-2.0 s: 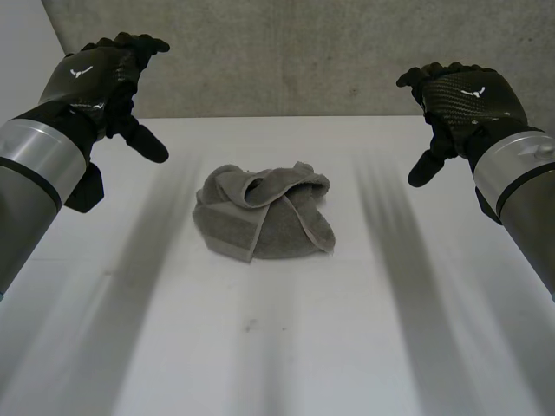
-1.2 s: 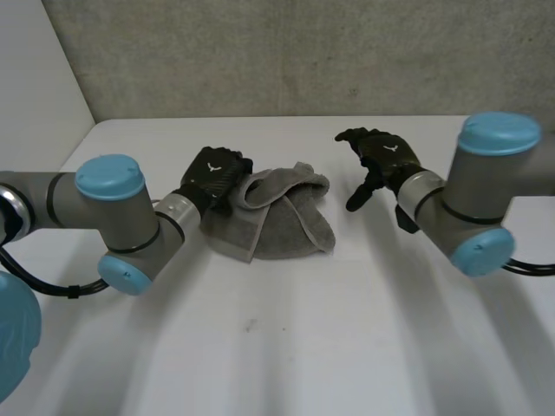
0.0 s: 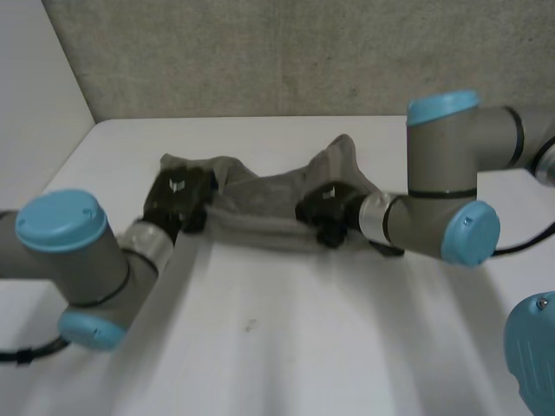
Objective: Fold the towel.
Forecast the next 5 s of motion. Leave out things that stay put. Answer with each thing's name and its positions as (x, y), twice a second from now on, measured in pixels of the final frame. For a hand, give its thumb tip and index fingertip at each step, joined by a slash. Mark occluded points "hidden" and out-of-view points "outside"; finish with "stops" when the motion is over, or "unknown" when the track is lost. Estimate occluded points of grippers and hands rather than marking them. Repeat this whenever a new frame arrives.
gray towel: (276, 202) (288, 210) (286, 208) (280, 213) (276, 222) (277, 237) (277, 243) stops
left hand: (201, 224)/(214, 196) (183, 206)/(194, 177) (183, 191)/(193, 159) (182, 230)/(192, 199) (193, 261)/(210, 226) (224, 280)/(260, 234) (246, 281)/(281, 244) (246, 266)/(271, 252) (244, 263)/(270, 249) (216, 223)/(240, 204) (186, 270)/(219, 237)
right hand: (323, 239)/(300, 217) (343, 272)/(317, 218) (327, 268)/(313, 229) (375, 234)/(362, 214) (408, 220)/(395, 211) (419, 236)/(406, 227) (422, 247)/(409, 240) stops

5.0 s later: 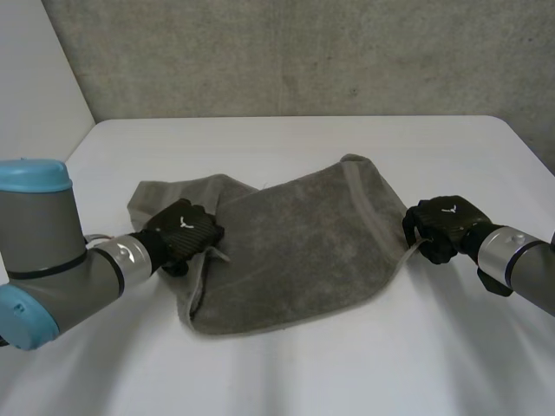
gray towel: (276, 243) (276, 243) (279, 220) (282, 198) (294, 246) (295, 68) (291, 130) (291, 191) (295, 213) (289, 208) (286, 208)
left hand: (186, 270)/(219, 237) (202, 275)/(236, 249) (168, 213)/(194, 187) (134, 152)/(153, 126) (131, 170)/(143, 153) outside (171, 196)/(179, 180) (154, 193)/(163, 178) (143, 206)/(155, 192) (152, 182)/(162, 165) (168, 192)/(183, 144)
right hand: (422, 249)/(410, 244) (421, 252)/(408, 246) (452, 195)/(436, 189) (482, 139)/(463, 132) (460, 147)/(442, 139) outside (419, 209)/(409, 204) (444, 208)/(433, 203) (460, 203)/(448, 199) (440, 171)/(429, 162) (425, 165)/(413, 118)

